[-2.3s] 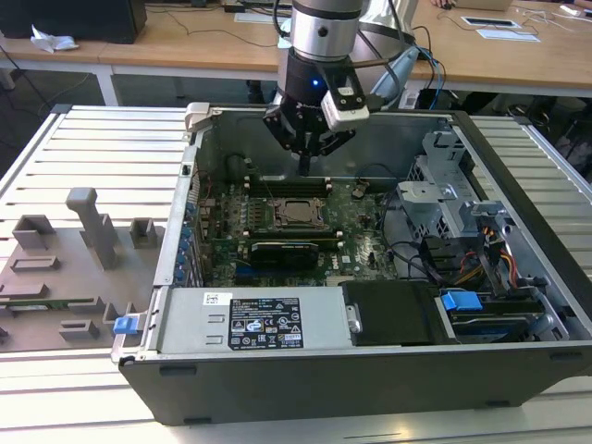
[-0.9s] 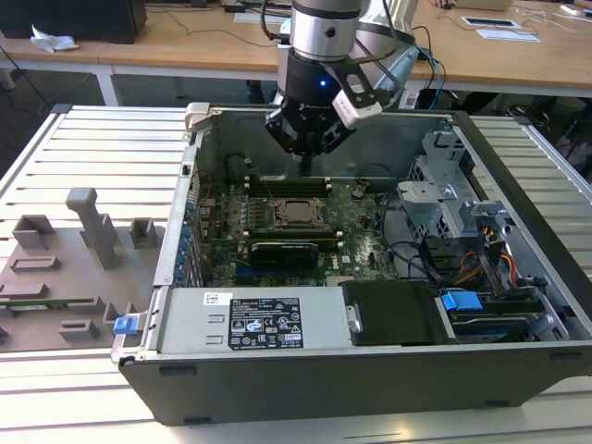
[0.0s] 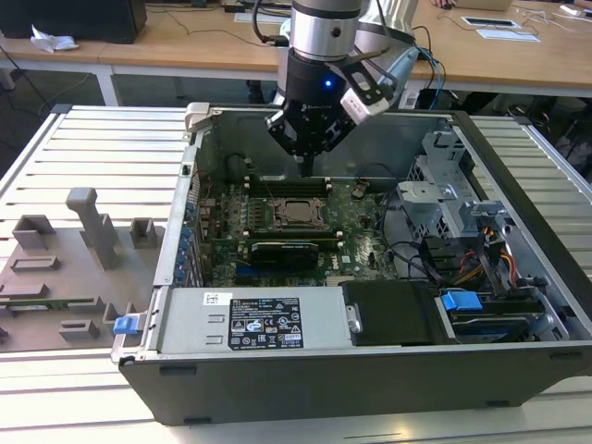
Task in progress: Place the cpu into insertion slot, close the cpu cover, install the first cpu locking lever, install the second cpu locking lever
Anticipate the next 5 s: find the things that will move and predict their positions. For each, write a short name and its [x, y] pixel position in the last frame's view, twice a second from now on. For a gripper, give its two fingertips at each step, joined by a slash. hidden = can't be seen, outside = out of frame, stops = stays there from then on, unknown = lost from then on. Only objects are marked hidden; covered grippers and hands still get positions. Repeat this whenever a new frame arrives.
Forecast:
gripper: [305, 176]/[304, 176] [305, 176]/[305, 176] [305, 176]/[305, 176] [305, 176]/[304, 176] [304, 176]/[303, 176] [303, 175]/[303, 175] [303, 174]/[302, 174] [303, 174]/[302, 174] [303, 174]/[303, 174] [297, 174]/[296, 174] [287, 175]/[286, 175]

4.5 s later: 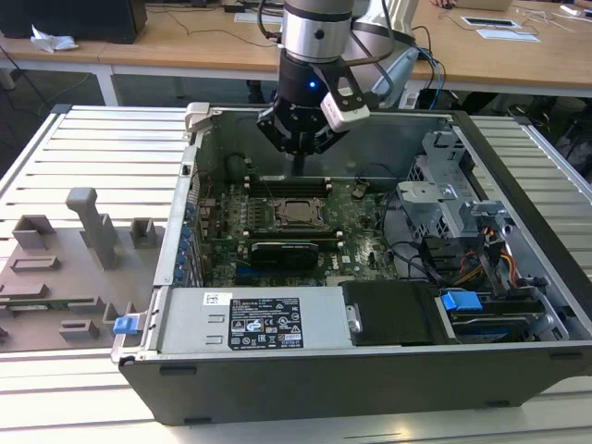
metal CPU locking lever: [265, 185] [265, 185] [265, 185] [265, 185] [265, 185] [265, 185] [265, 185] [267, 184] [272, 183] [280, 184] [292, 190]
gripper: [297, 174]/[296, 174] [287, 175]/[286, 175] [275, 175]/[274, 175] [262, 176]/[261, 176] [258, 177]/[257, 177] [250, 174]/[249, 174] [247, 173]/[247, 173] [254, 173]/[253, 173] [263, 173]/[262, 173] [274, 174]/[274, 174] [284, 174]/[283, 174]

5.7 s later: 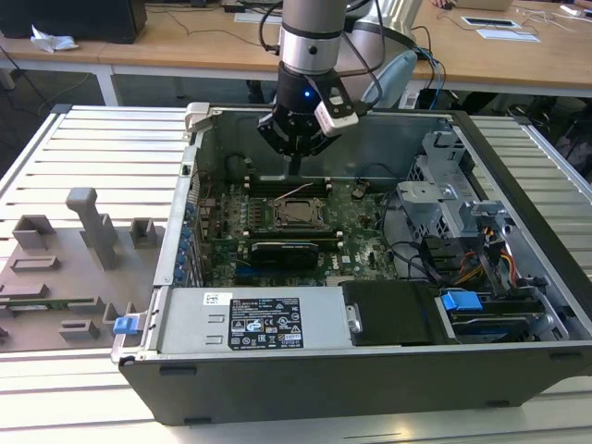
gripper: [294, 175]/[293, 175] [294, 178]/[293, 178] [292, 184]/[291, 184] [284, 185]/[284, 185] [284, 185]/[283, 185] [284, 190]/[283, 190] [287, 191]/[287, 191] [293, 193]/[292, 193] [298, 193]/[298, 193] stops

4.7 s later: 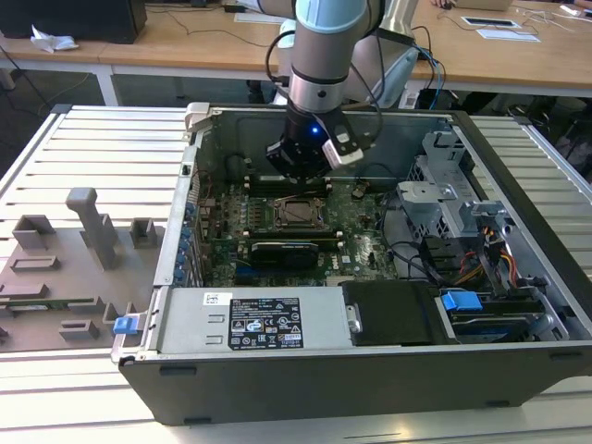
gripper: [300, 194]/[299, 194] [301, 196]/[301, 196] [303, 197]/[303, 197] [304, 200]/[304, 200] [304, 201]/[304, 201] [308, 200]/[308, 200] [309, 198]/[309, 198] [310, 193]/[309, 193] [311, 195]/[310, 195] [311, 200]/[311, 200] [312, 206]/[312, 206]

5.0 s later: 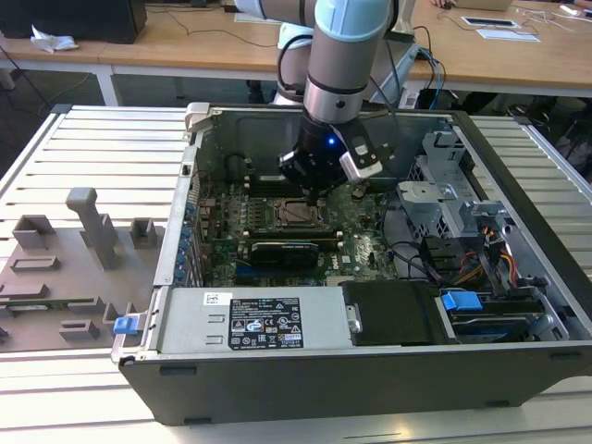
gripper: [312, 206]/[312, 206] [314, 214]/[313, 214] [315, 222]/[315, 222] [316, 218]/[315, 218] [317, 207]/[317, 207] [319, 197]/[318, 197] stops

